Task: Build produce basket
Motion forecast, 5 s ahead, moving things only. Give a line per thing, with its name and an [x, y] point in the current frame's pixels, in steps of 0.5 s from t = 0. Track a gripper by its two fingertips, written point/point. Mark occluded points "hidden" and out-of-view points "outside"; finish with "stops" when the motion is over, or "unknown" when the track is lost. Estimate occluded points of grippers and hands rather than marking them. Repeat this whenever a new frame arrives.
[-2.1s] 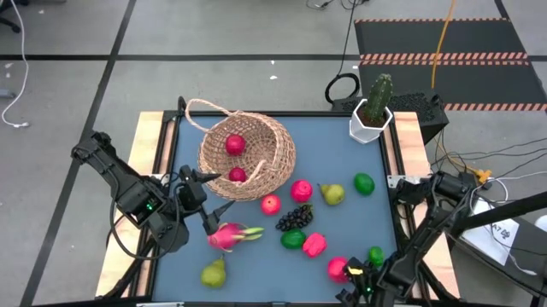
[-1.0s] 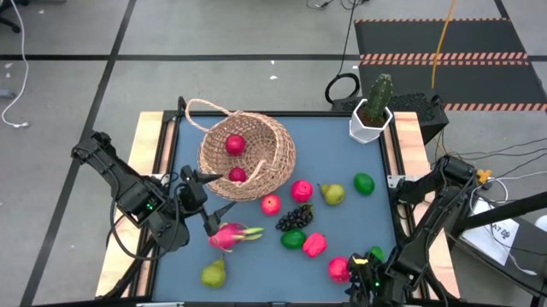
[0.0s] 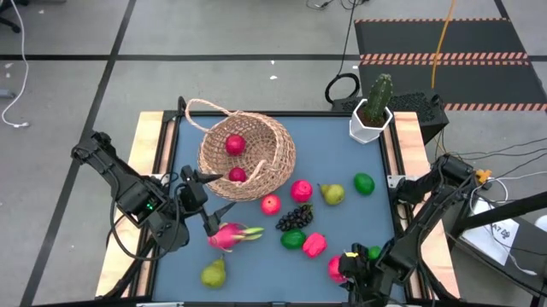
red apple: [340, 269] [342, 258] [345, 269] [356, 280] [361, 270] [356, 272] [361, 269] hidden hidden hidden hidden
robot's right gripper: [341, 283]/[342, 272] [344, 266]/[346, 255] [343, 262]/[345, 251] [349, 304]/[348, 294] outside/[363, 303] [364, 289]/[366, 283] [359, 285]/[359, 279] [347, 275]/[345, 263] [352, 277]/[349, 265] stops

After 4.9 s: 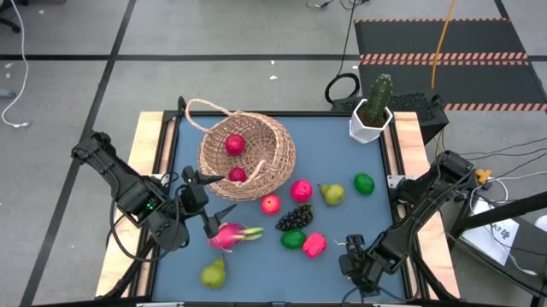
red apple: hidden hidden hidden hidden [356, 273] [337, 260] [323, 249] [313, 239] [309, 234] stops
robot's left gripper: [226, 177]/[238, 204] [226, 177]/[238, 204] [226, 177]/[238, 204] [226, 177]/[238, 204] [226, 177]/[238, 204] [226, 177]/[238, 204] [253, 202]/[257, 231] [274, 219]/[274, 250] [289, 216]/[289, 247] [300, 219]/[299, 250] [304, 218]/[303, 249]
robot's right gripper: [352, 276]/[350, 268] [355, 273]/[354, 268] [357, 273]/[356, 272] [353, 274]/[353, 274] [346, 275]/[346, 275] [329, 262]/[329, 262] [312, 243]/[312, 243] [308, 240]/[308, 240] [313, 238]/[313, 237] [313, 240]/[313, 240] [310, 236]/[310, 236]

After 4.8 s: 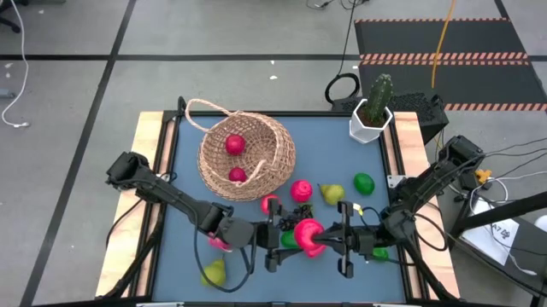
red apple: [309, 235] [309, 235] [311, 238] [311, 241] [311, 241] [311, 241] [311, 241] [297, 221] [273, 195] [246, 168] [234, 152]
robot's left gripper: [304, 219]/[302, 249] [306, 220]/[305, 251] [309, 226]/[305, 258] [309, 227]/[305, 258] [309, 228]/[305, 255] [310, 227]/[306, 255] [310, 227]/[305, 255] [296, 209]/[294, 238] [270, 179]/[270, 210] [242, 155]/[245, 186] [224, 135]/[233, 165]
robot's right gripper: [312, 239]/[312, 239] [310, 236]/[310, 236] [310, 239]/[310, 239] [310, 239]/[310, 239] [310, 239]/[310, 239] [313, 245]/[313, 240] [327, 248]/[328, 229] [337, 236]/[341, 219] stops

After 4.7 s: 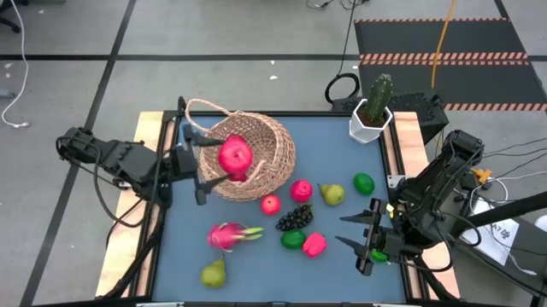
red apple: [235, 157] [234, 148] [232, 140] [234, 132] [241, 129] [250, 137] [254, 142] [255, 144] [262, 145] [269, 146] [277, 147]
robot's left gripper: [231, 144]/[237, 174] [224, 136]/[233, 165] [224, 134]/[234, 160] [225, 120]/[236, 142] [233, 121]/[244, 140] [241, 129]/[251, 148] [246, 134]/[254, 152] [247, 135]/[256, 153] [246, 134]/[255, 154] [242, 134]/[252, 155] [229, 144]/[240, 167]

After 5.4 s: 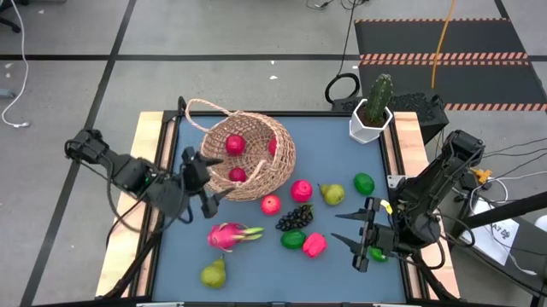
robot's left gripper: [224, 161]/[235, 188] [217, 167]/[230, 192] [224, 183]/[233, 211] [230, 187]/[236, 216] [231, 186]/[237, 215] stops
robot's right gripper: [332, 233]/[335, 216] [317, 222]/[321, 208] [306, 239]/[307, 227] [317, 255]/[318, 243] [321, 256]/[322, 245] [300, 215]/[304, 204] [295, 202]/[299, 183] [295, 197]/[301, 178] [297, 194]/[304, 176] [297, 199]/[303, 181] [298, 202]/[303, 185]

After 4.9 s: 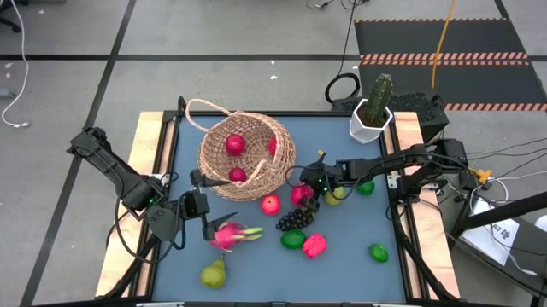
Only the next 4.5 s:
pink-red round fruit: [302, 195] [300, 197] [296, 201] [292, 211] [294, 219] [302, 216] [310, 214] stops
robot's left gripper: [231, 183]/[238, 212] [231, 183]/[238, 212] [232, 183]/[238, 212] [233, 184]/[240, 213] [247, 195]/[252, 226] [266, 200]/[270, 230] [285, 204]/[290, 233] [295, 205]/[296, 236] [297, 205]/[298, 224] [298, 206]/[299, 221]
robot's right gripper: [298, 202]/[303, 185] [297, 200]/[303, 185] [294, 205]/[296, 189] [293, 220]/[288, 201] [297, 233]/[290, 209] [317, 233]/[308, 207] [319, 225]/[313, 199] stops

